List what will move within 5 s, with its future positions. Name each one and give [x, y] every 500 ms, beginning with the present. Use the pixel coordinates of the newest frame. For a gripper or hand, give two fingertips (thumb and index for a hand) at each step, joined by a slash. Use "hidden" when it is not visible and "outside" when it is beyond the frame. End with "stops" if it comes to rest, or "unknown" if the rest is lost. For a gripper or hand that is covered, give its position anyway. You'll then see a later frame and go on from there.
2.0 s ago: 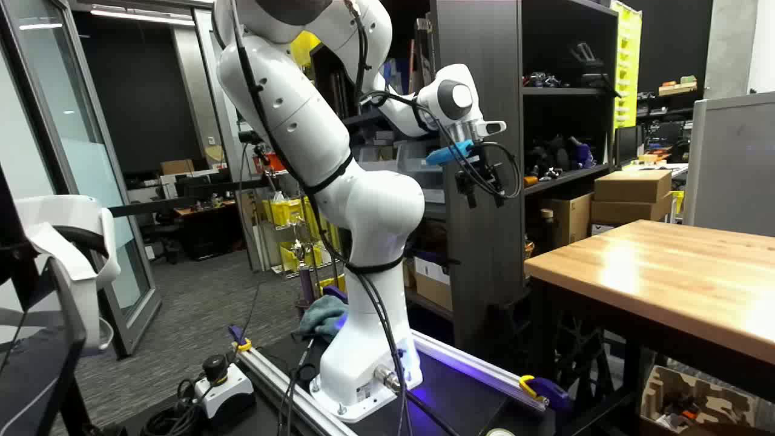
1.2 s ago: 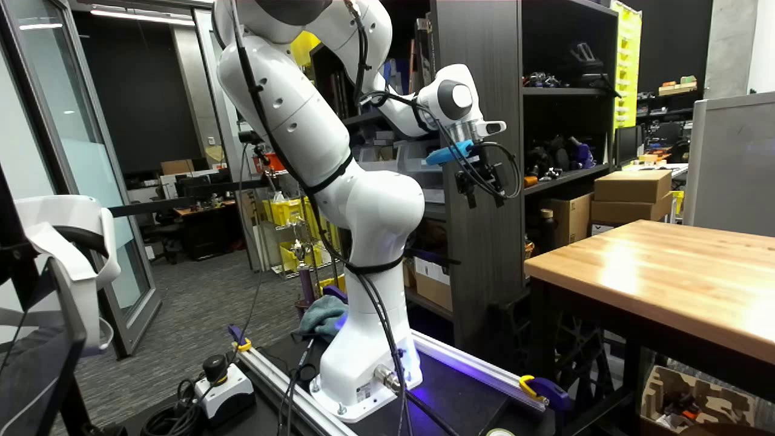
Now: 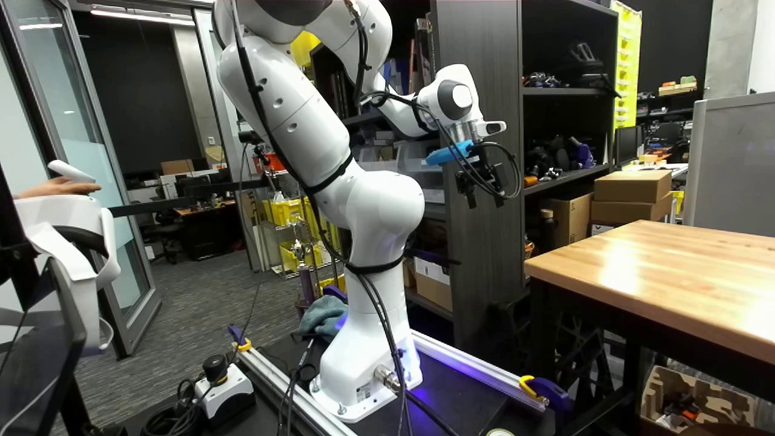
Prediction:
human hand: [69, 178]/[101, 188] [97, 177]/[127, 185] [53, 171]/[86, 179] [24, 170]/[60, 179] outside outside outside outside outside [32, 118]/[59, 120] [33, 110]/[62, 108]
gripper: [500, 207]/[475, 208] [500, 207]/[475, 208] [500, 207]/[475, 208] [500, 207]/[475, 208] [499, 213]/[474, 213] [503, 212]/[477, 213] [498, 192]/[467, 192] [466, 179]/[433, 176] [442, 179]/[408, 171] [405, 182]/[373, 178] [387, 182]/[357, 178]

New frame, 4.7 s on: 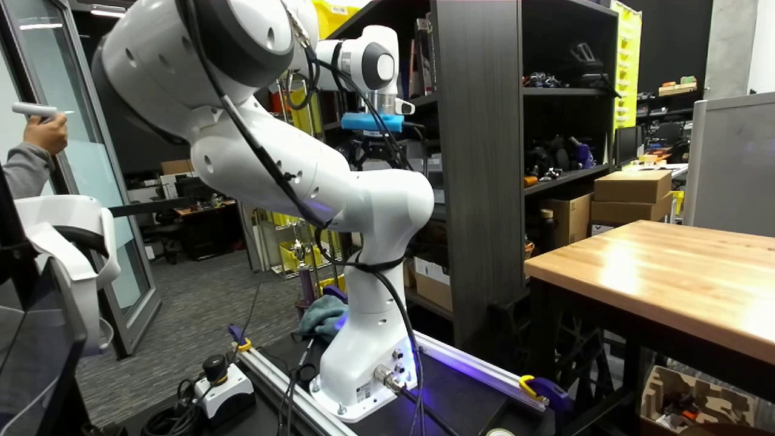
human hand: [35, 116]/[64, 115] [32, 104]/[60, 103] [19, 96]/[42, 92] [8, 90]/[25, 83] [18, 93]/[37, 85] [19, 94]/[39, 87] outside outside outside outside outside
gripper: [394, 184]/[362, 181] [385, 179]/[356, 175] [381, 167]/[353, 162] [373, 151]/[345, 146] [373, 134]/[346, 128] [371, 131]/[345, 125] [387, 131]/[360, 124] [449, 134]/[417, 127] [456, 135]/[423, 126] stops

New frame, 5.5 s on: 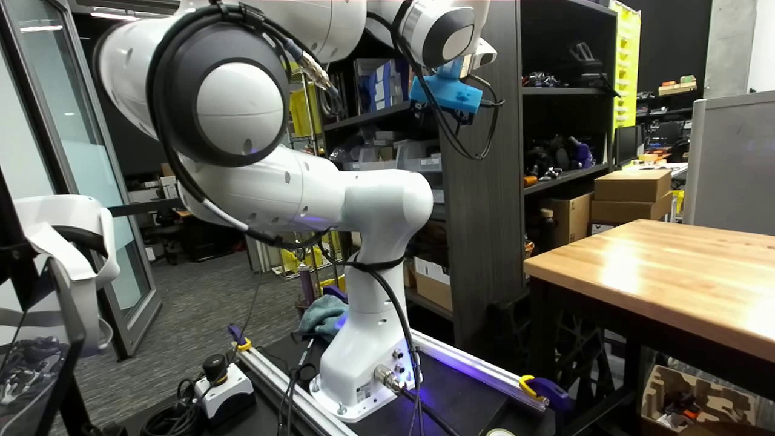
gripper: [456, 135]/[423, 126] [456, 135]/[423, 126] [455, 135]/[422, 127] [444, 142]/[411, 132] [425, 145]/[393, 134] [410, 141]/[378, 129] [397, 133]/[366, 118] [391, 125]/[360, 110] [386, 126]/[356, 112] [380, 121]/[349, 108] [373, 109]/[342, 98]

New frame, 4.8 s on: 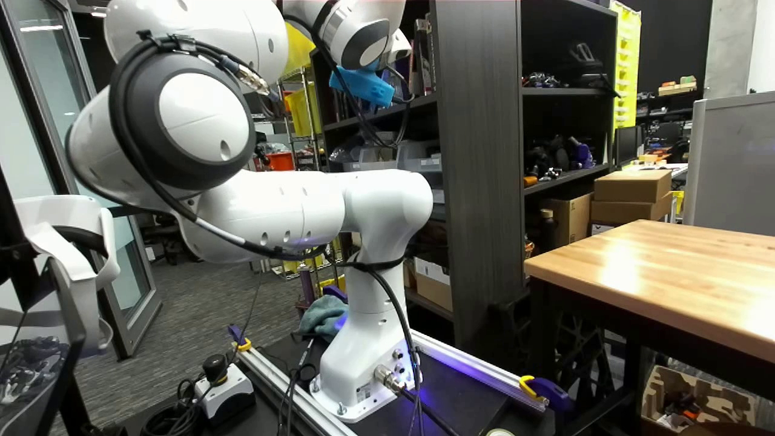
human hand: outside outside outside outside [68, 127]/[98, 131] [51, 122]/[84, 127] [46, 123]/[80, 131] [49, 126]/[83, 137] [40, 121]/[75, 130] [43, 120]/[78, 129] [62, 127]/[97, 137]
gripper: [375, 112]/[345, 100] [367, 108]/[337, 99] [358, 110]/[329, 104] [360, 101]/[332, 98] [363, 98]/[339, 96] [386, 84]/[365, 83] [396, 70]/[376, 71] [399, 70]/[379, 74] [404, 70]/[385, 75] [398, 72]/[378, 74] [391, 77]/[372, 77]

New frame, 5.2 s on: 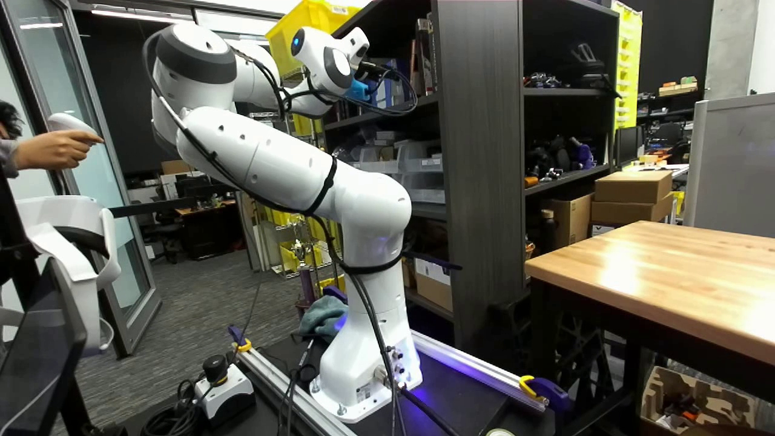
human hand: [70, 130]/[104, 140] [77, 135]/[110, 145] [83, 140]/[115, 150] [92, 142]/[123, 152] [99, 141]/[130, 152] [82, 136]/[114, 147] [53, 134]/[88, 147] [48, 134]/[83, 147] [49, 134]/[84, 145] [53, 134]/[87, 144] [65, 136]/[99, 145]
gripper: [398, 77]/[379, 77] [414, 73]/[396, 75] [416, 72]/[398, 74] [420, 81]/[403, 82] [427, 80]/[410, 81] [429, 79]/[412, 80] [434, 74]/[418, 75] [433, 74]/[416, 74] [424, 79]/[407, 79] [414, 83]/[396, 82] [409, 85]/[391, 85]

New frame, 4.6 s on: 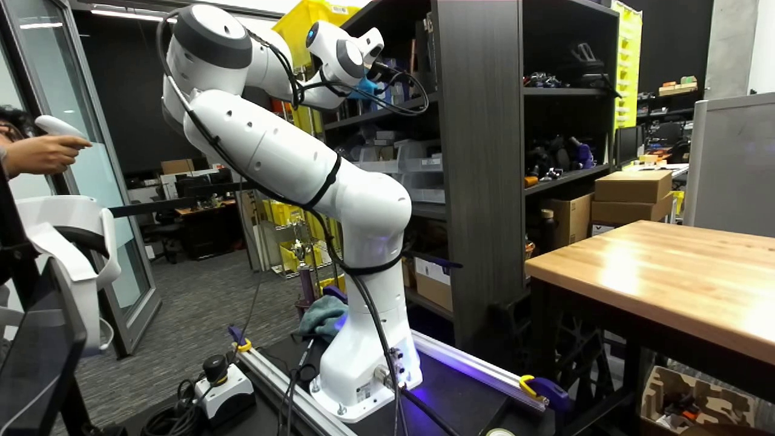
human hand: [58, 134]/[92, 144] [67, 136]/[101, 145] [72, 135]/[105, 142] [78, 136]/[111, 145] [87, 138]/[119, 147] [89, 138]/[121, 147] [91, 140]/[122, 150] [100, 145]/[130, 154] stops

